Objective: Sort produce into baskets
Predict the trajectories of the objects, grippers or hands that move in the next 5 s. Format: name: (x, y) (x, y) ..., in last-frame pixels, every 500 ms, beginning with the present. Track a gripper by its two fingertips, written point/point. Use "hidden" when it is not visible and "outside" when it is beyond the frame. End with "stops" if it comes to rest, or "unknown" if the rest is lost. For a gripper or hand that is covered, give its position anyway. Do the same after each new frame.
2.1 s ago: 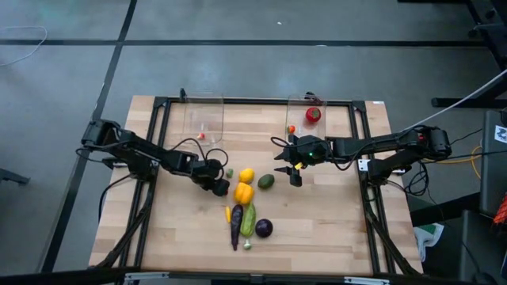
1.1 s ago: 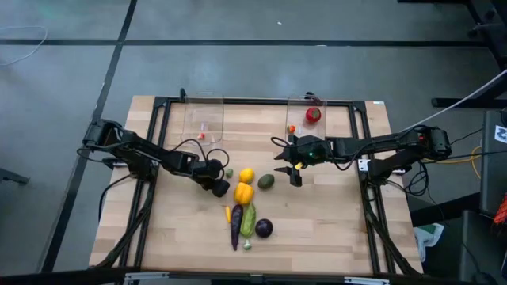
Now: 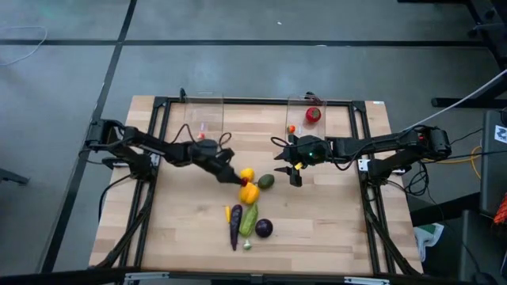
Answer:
small red radish: (244, 181) (247, 153) (234, 120) (214, 114) (203, 131) (205, 139) (206, 140) hidden (206, 140) stops
robot's left gripper: (244, 182)/(245, 183) (250, 154)/(248, 155) (235, 115)/(233, 119) (213, 117)/(213, 121) (202, 127)/(204, 132) (199, 130)/(203, 136) (215, 129)/(217, 137) (223, 155)/(222, 166) (230, 171)/(232, 181) stops

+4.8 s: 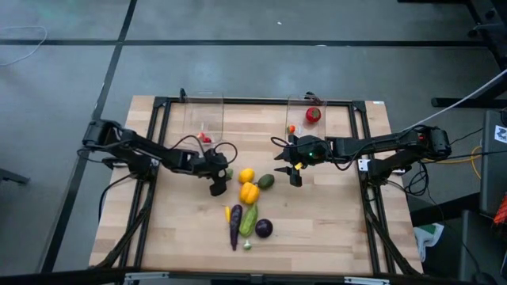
green brussels sprout: (229, 173) (230, 173) (230, 173) (230, 163) (230, 154) (223, 146) (211, 139) (199, 132) (196, 137) (195, 139) hidden
robot's left gripper: (228, 168)/(231, 179) (229, 170)/(233, 179) (229, 169)/(233, 178) (230, 170)/(232, 176) (233, 160)/(235, 166) (224, 131)/(227, 136) (206, 127)/(210, 132) (199, 128)/(204, 134) (199, 128)/(204, 134) (207, 119)/(212, 125) (221, 157)/(223, 160)

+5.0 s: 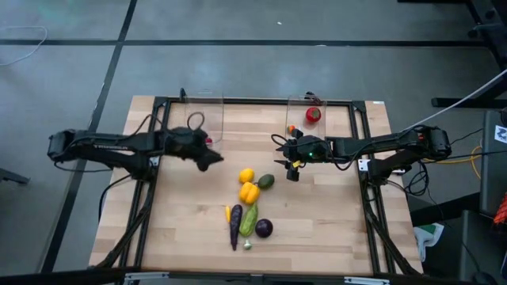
yellow baby corn: (227, 214) (227, 214) (227, 214) (227, 214) (227, 214) (228, 215) (228, 215) (224, 189) (220, 157) hidden hidden
robot's left gripper: (221, 157)/(223, 160) (213, 197)/(218, 196) (220, 220)/(227, 218) (223, 218)/(230, 215) (222, 213)/(229, 210) (226, 215)/(233, 212) (227, 214)/(230, 213) (231, 207)/(233, 206) (225, 164)/(227, 163) (202, 119)/(205, 118) (194, 127)/(197, 128)

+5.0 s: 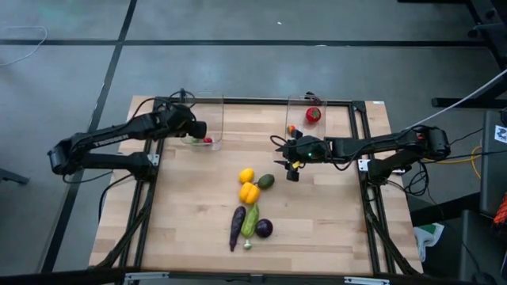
robot's right gripper: (274, 160)/(276, 150) (274, 164)/(275, 154) (274, 164)/(275, 154) (274, 164)/(275, 154) (273, 163)/(275, 154) (272, 166)/(276, 150) (273, 183)/(269, 164) (271, 183)/(266, 164) (266, 188)/(261, 171) (269, 190)/(264, 174) (267, 186)/(265, 176)

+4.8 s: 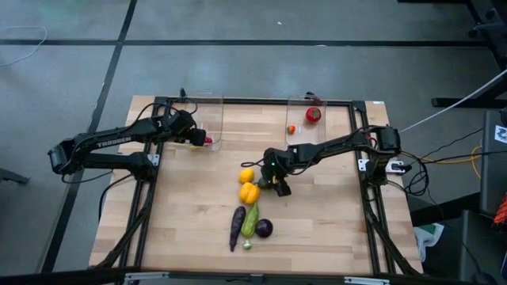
dark green avocado: (265, 182) (272, 168) (281, 152) (293, 131) (305, 110) (300, 109) (298, 112) (295, 116) stops
robot's left gripper: (191, 134)/(198, 136) (191, 134)/(198, 136) (191, 134)/(198, 136) (191, 134)/(198, 136) (190, 134)/(198, 135) (190, 133)/(197, 134) (189, 132)/(197, 134) (193, 129)/(200, 132) (200, 117)/(206, 120) (216, 146)/(220, 149) (228, 171)/(232, 174)
robot's right gripper: (268, 188)/(265, 176) (269, 181)/(267, 170) (285, 152)/(286, 140) (301, 122)/(305, 111) (304, 118)/(309, 109) (300, 115)/(305, 107) stops

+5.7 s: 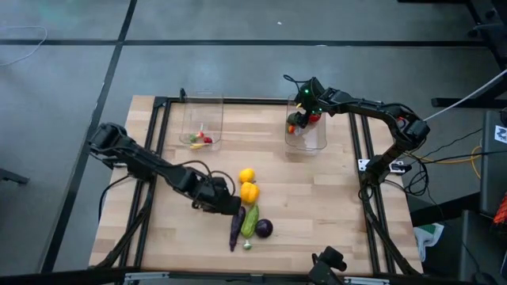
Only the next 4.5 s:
long purple eggplant: (236, 226) (236, 226) (236, 226) (236, 226) (236, 226) (236, 226) (236, 226) (233, 211) (229, 192) (227, 180)
robot's left gripper: (223, 212)/(232, 213) (233, 214)/(241, 215) (229, 217)/(242, 222) (228, 220)/(241, 226) (229, 221)/(242, 226) (231, 219)/(244, 222) (234, 217)/(244, 219) (235, 216)/(243, 218) (225, 195)/(234, 198) (222, 149)/(230, 150)

